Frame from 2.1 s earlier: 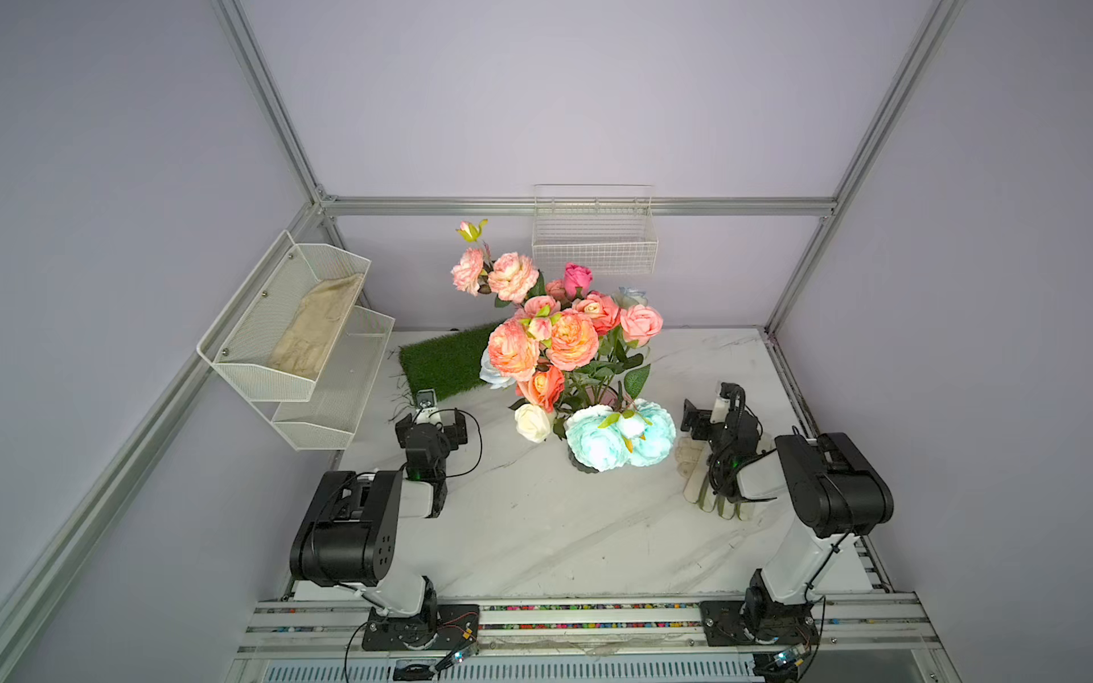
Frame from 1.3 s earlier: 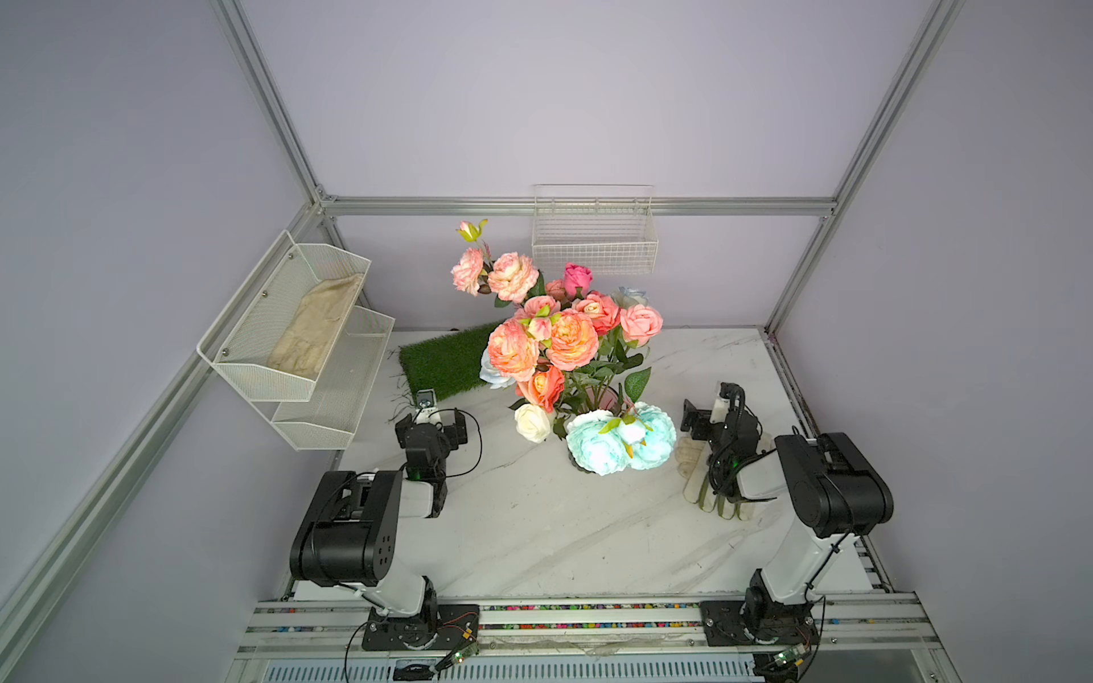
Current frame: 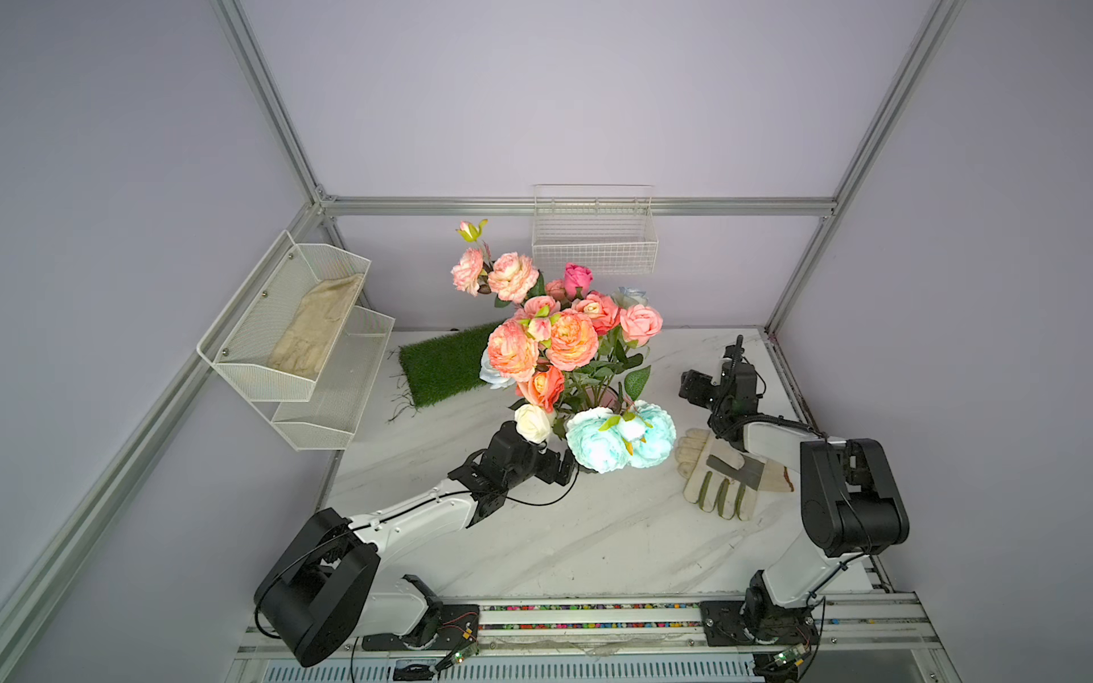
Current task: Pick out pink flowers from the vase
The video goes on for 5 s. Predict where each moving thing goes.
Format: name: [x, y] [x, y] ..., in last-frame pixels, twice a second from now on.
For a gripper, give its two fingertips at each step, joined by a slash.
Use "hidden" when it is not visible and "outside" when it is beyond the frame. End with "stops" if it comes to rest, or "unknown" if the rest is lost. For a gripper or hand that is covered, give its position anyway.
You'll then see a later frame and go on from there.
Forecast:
light pink rose: [625, 348] [626, 348] [629, 349] [634, 344] [636, 330] [614, 317] [600, 322] [611, 336] [616, 343] [619, 341] [641, 327]
coral pink rose: [593, 345] [594, 344] [596, 343] [602, 334] [606, 318] [585, 309] [568, 311] [577, 324] [584, 332] [586, 329] [603, 325]
pair of pink roses: [550, 338] [553, 335] [559, 329] [565, 319] [565, 310] [545, 315] [528, 325] [532, 336] stops
pink peony stem with bud: [511, 297] [516, 293] [525, 286] [538, 271] [551, 258] [524, 268] [500, 281] [512, 285] [518, 287] stops
mixed bouquet in glass vase: [577, 382] [577, 382] [577, 382] [580, 368] [587, 349] [582, 345] [574, 357] [571, 382] [571, 395] stops
left gripper: [565, 451]/[562, 478] [565, 441]/[575, 466] [562, 428]/[590, 452] [564, 422]/[594, 444] [569, 417]/[598, 437] [565, 422]/[592, 441] [561, 428]/[588, 447] stops
right gripper: [680, 394]/[687, 372] [662, 404]/[668, 383] [636, 413]/[641, 396] [612, 429]/[613, 410] [603, 434]/[603, 415] [601, 438]/[603, 417] [603, 432]/[603, 412] [610, 416]/[610, 397] [604, 406]/[607, 387] [595, 398]/[599, 381] [608, 380]/[610, 375]

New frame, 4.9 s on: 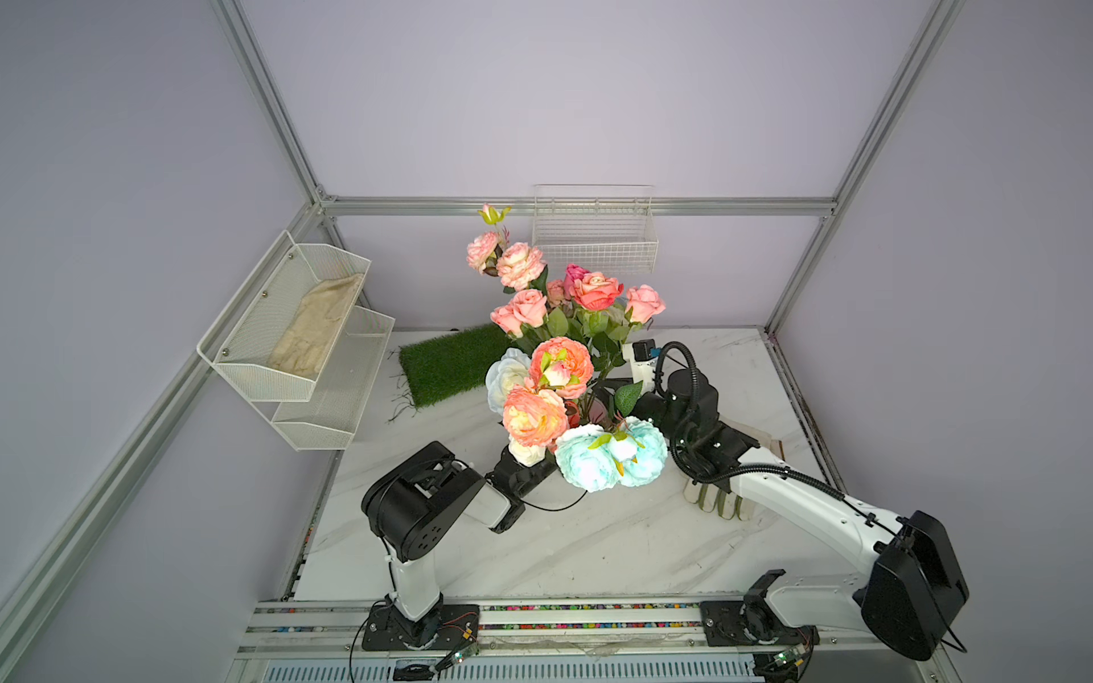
light pink rose: [627, 331] [680, 314] [738, 290] [743, 299] [673, 386] [672, 395] stops
coral pink rose: [593, 323] [632, 331] [618, 328] [618, 330] [617, 330] [617, 330] [615, 327] [609, 320] [606, 314] [608, 316] [634, 312]
right gripper: [598, 386]/[599, 381] [635, 364]/[639, 359] [693, 324]/[697, 319] [709, 340]/[712, 335] [654, 403]/[658, 388] [637, 409]/[640, 393] [614, 410]/[618, 394] [595, 400]/[598, 387] [593, 389]/[595, 380] [593, 387]/[594, 382] [608, 381]/[610, 376]

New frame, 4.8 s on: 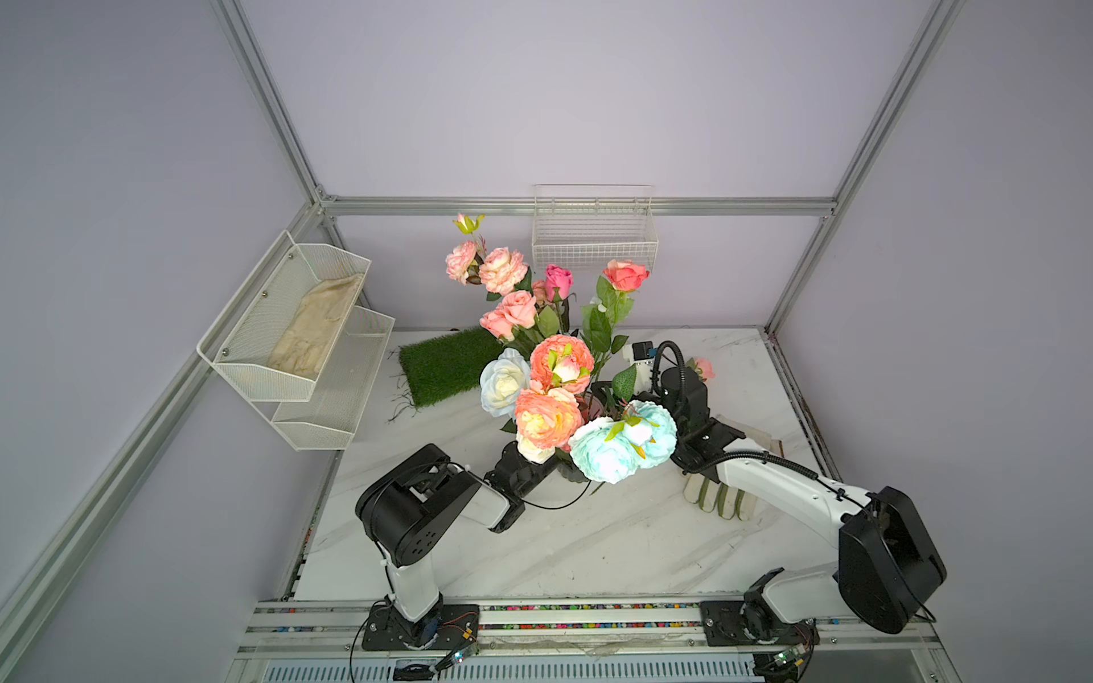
coral pink rose: [610, 318] [671, 304] [642, 278] [638, 275] [618, 271] [601, 263] [609, 259] [668, 273] [703, 325] [655, 376] [644, 389]
pair of pink roses: [528, 341] [541, 348] [552, 367] [549, 366] [548, 364] [547, 364] [547, 364] [549, 365] stops
right gripper: [593, 391]/[594, 386] [630, 367]/[634, 362] [726, 379]/[736, 365] [643, 395]/[649, 380] [606, 391]/[611, 374] [598, 381]/[601, 370] [601, 369]/[603, 363] [637, 367]/[640, 362] [669, 400]/[672, 394] [634, 423]/[637, 411] [609, 419]/[612, 403]

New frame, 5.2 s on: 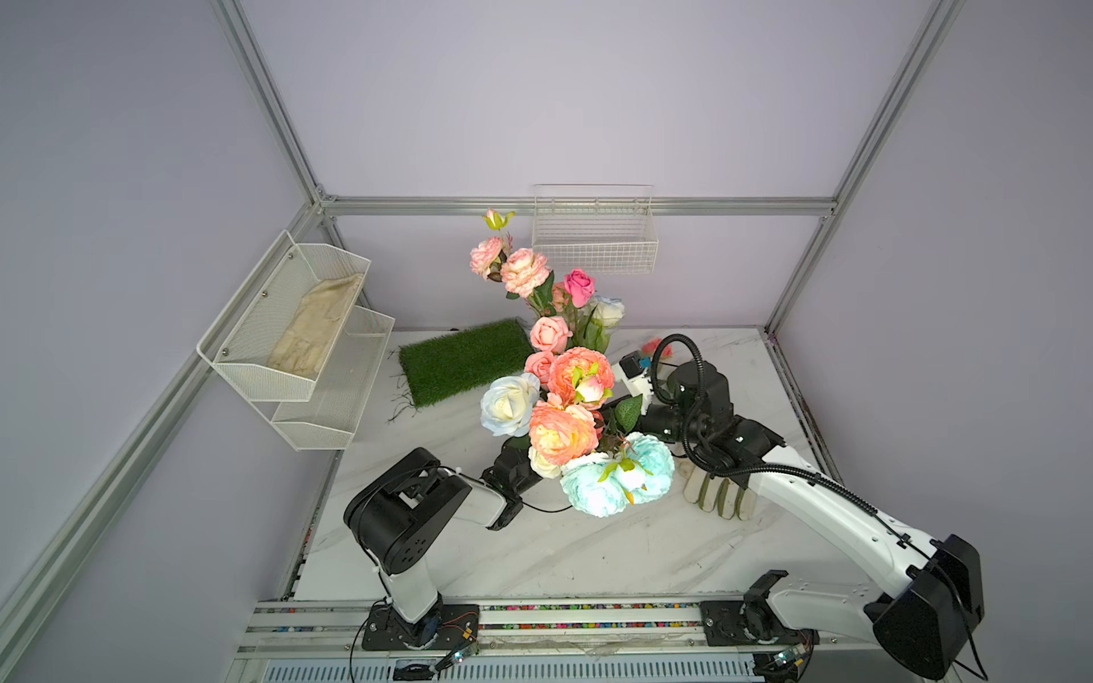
pair of pink roses: [555, 371] [554, 369] [554, 368] [553, 359] [552, 347] [550, 347] [543, 343] [548, 343] [541, 336] stops
mixed bouquet in glass vase: [574, 408] [562, 407] [551, 405] [563, 410] [591, 420] [581, 412] [552, 398] [536, 408] [528, 379] [540, 388] [531, 380]
right gripper: [601, 417]/[605, 400] [586, 418]/[590, 402] [571, 419]/[575, 404] [577, 407]/[580, 393] [596, 384]/[599, 372] [593, 384]/[596, 372] [586, 418]/[589, 401] [570, 425]/[574, 410] [564, 410]/[567, 396] stops

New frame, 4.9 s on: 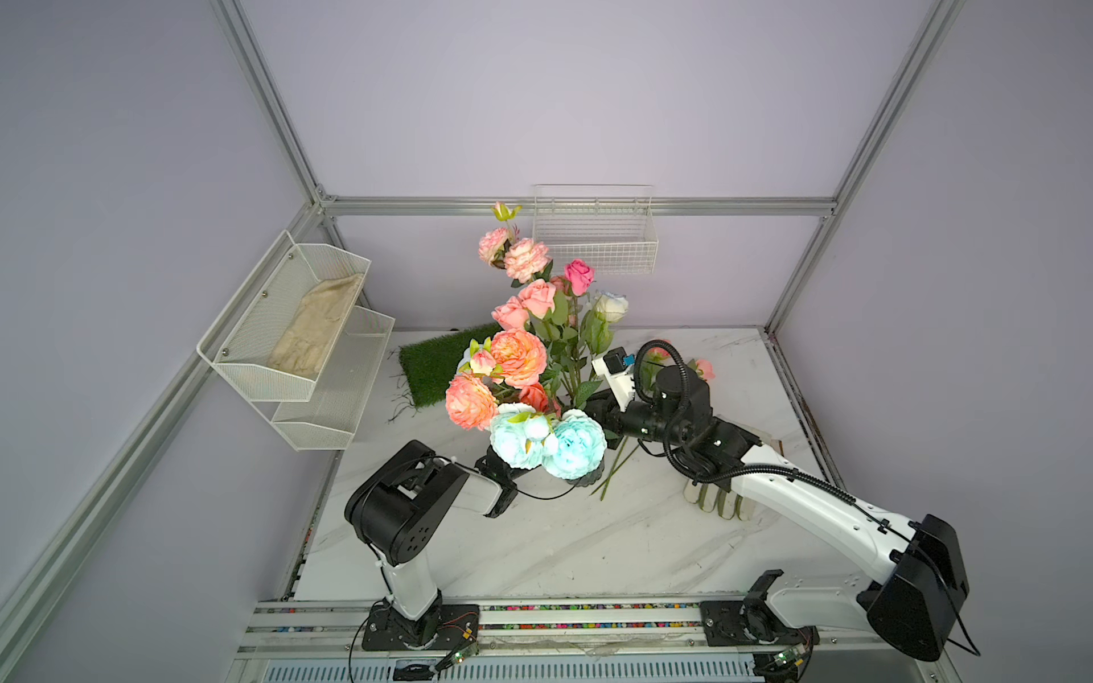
pair of pink roses: [541, 336] [539, 334] [536, 331] [536, 331] [540, 335] [543, 335] [552, 329] [562, 322] [594, 314] [633, 306] [700, 285]
pink peony stem with bud: [528, 280] [524, 279] [520, 279] [520, 278] [522, 280] [524, 280] [525, 280] [526, 280] [575, 281] [637, 282] [631, 270]
mixed bouquet in glass vase: [533, 382] [524, 370] [516, 358] [508, 362] [504, 381] [520, 367] [523, 367] [525, 367] [530, 371] [535, 376] [536, 378]
right gripper: [572, 406]/[576, 393] [565, 404]/[568, 391] [558, 402]/[561, 390] [551, 401]/[555, 389] [550, 404]/[554, 390] [572, 398]/[577, 385] [572, 390]/[576, 380] [572, 382]/[574, 375] [589, 372]/[592, 365] [611, 361]/[614, 354] [660, 340]/[665, 334]

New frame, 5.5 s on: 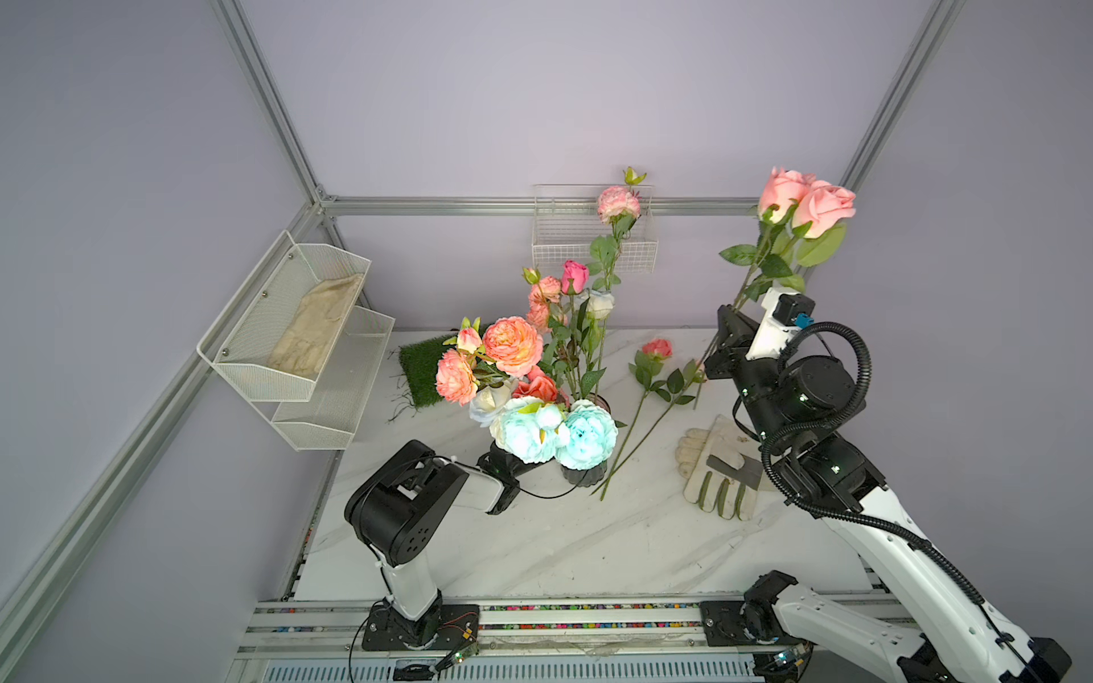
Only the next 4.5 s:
pair of pink roses: [774, 261] [709, 319] [668, 382] [659, 391] stops
pink peony stem with bud: [608, 256] [610, 258] [613, 260] [615, 261] [616, 262] [642, 253] [760, 234] [703, 326] [679, 382] [678, 386]
right gripper: [717, 318]/[722, 311] [683, 359]/[688, 352] [654, 405]/[658, 396] [656, 389]/[661, 372] [622, 394]/[627, 378] [608, 385]/[612, 373] [662, 354]/[667, 347] [657, 420]/[660, 413] [637, 432]/[637, 414] [625, 405]/[625, 388]

